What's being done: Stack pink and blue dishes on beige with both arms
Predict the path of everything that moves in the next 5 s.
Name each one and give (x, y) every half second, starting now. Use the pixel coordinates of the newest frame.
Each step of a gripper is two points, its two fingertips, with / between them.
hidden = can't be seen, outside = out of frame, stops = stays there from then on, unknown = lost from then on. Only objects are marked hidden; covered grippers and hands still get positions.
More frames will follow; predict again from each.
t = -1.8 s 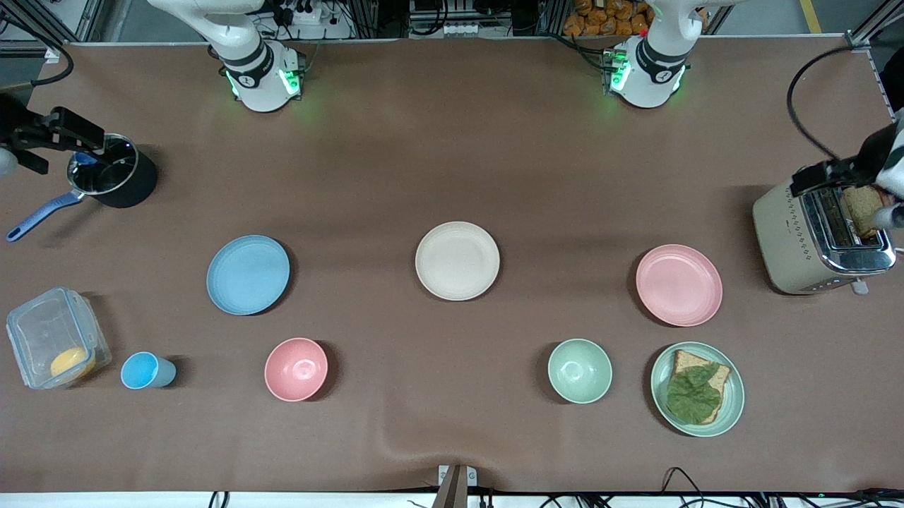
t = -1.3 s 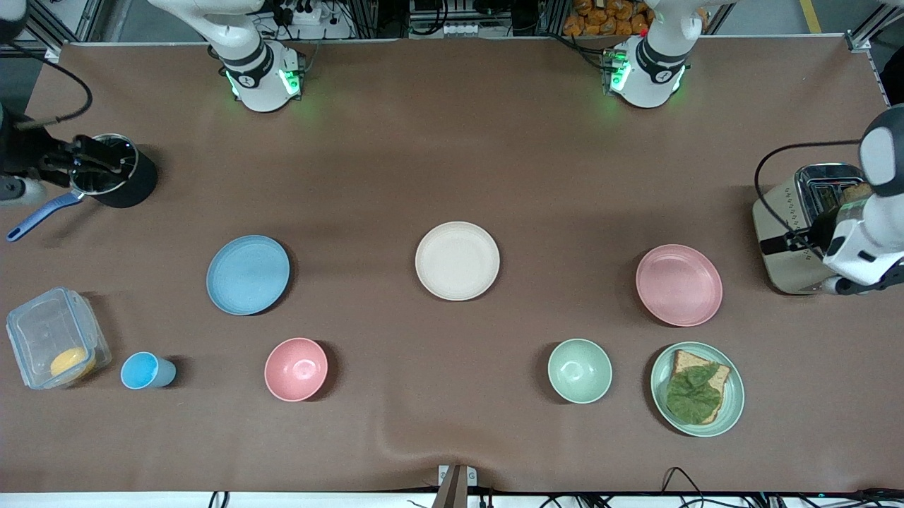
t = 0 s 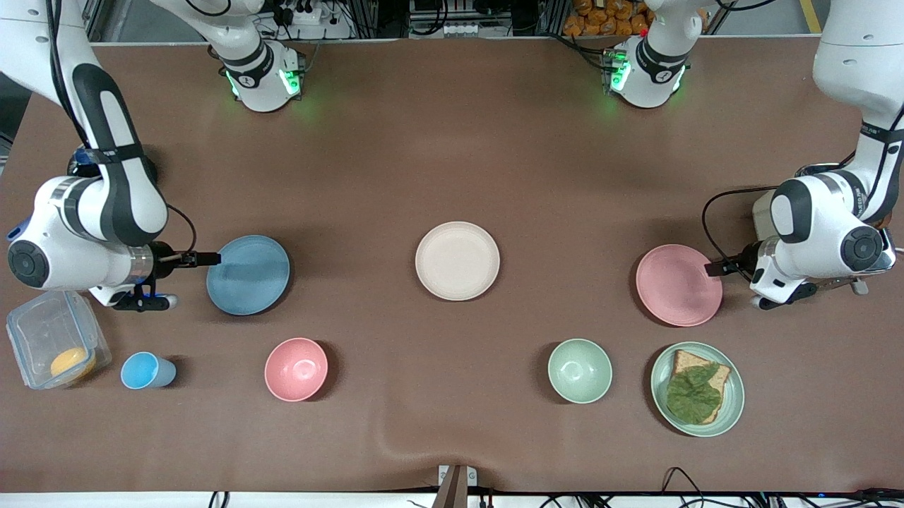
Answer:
pink plate: (679, 285) (679, 285) (680, 285) (681, 284) (677, 283) (609, 270) (541, 258) (490, 257) (469, 256) (464, 255) (460, 255)
blue plate: (249, 274) (249, 274) (250, 274) (254, 275) (257, 275) (252, 270) (246, 264) (229, 271) (259, 280) (273, 279) (282, 277)
robot's left gripper: (709, 269)/(740, 258) (713, 268)/(734, 260) (711, 268)/(726, 262) (713, 266)/(721, 263) (717, 268)/(719, 268) (679, 260)/(680, 259) (580, 237)/(581, 236) (523, 235)/(525, 235) (505, 237)/(507, 236) (495, 234)/(497, 234) (491, 233)/(492, 232)
robot's right gripper: (183, 259)/(218, 259) (184, 266)/(216, 267) (204, 268)/(231, 269) (219, 271)/(223, 271) (217, 272)/(218, 272) (220, 275)/(222, 275) (205, 266)/(206, 265) (176, 270)/(178, 270) (218, 283)/(220, 283) (231, 283)/(233, 283) (233, 277)/(234, 277)

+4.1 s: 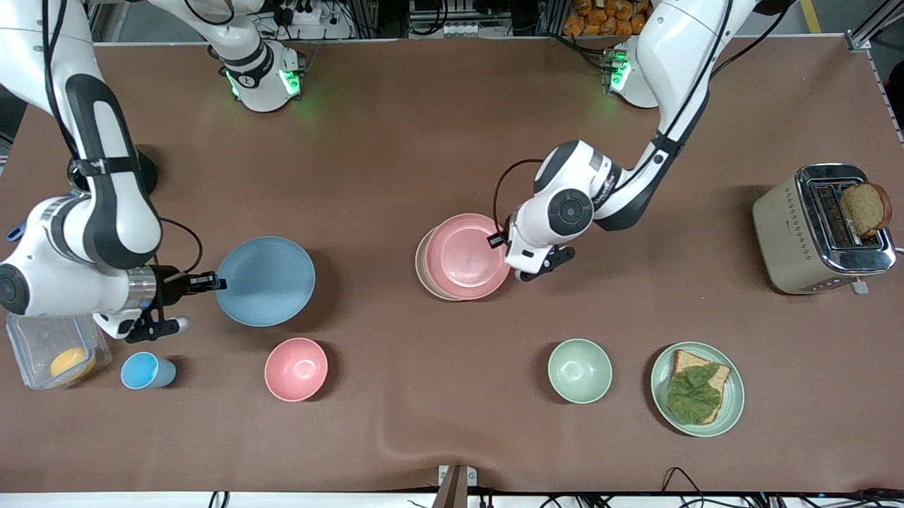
blue plate: (266, 281) (275, 279) (284, 277) (317, 279) (366, 277) (420, 263) (446, 259) (455, 258) stops
robot's left gripper: (503, 235)/(505, 234) (493, 234)/(495, 233) (491, 234)/(493, 233) (488, 240)/(500, 233) (540, 280)/(573, 256) (653, 285)/(689, 260) (766, 253)/(812, 235) (813, 212)/(871, 199) (820, 196)/(878, 183) stops
robot's right gripper: (222, 285)/(224, 284) (232, 280)/(233, 280) (236, 277)/(238, 277) (276, 284)/(277, 283) (332, 271)/(334, 271) (385, 256)/(386, 256) (416, 246)/(418, 247) (399, 251)/(421, 255) (269, 272)/(306, 273) (123, 234)/(175, 223) (84, 185)/(143, 173)

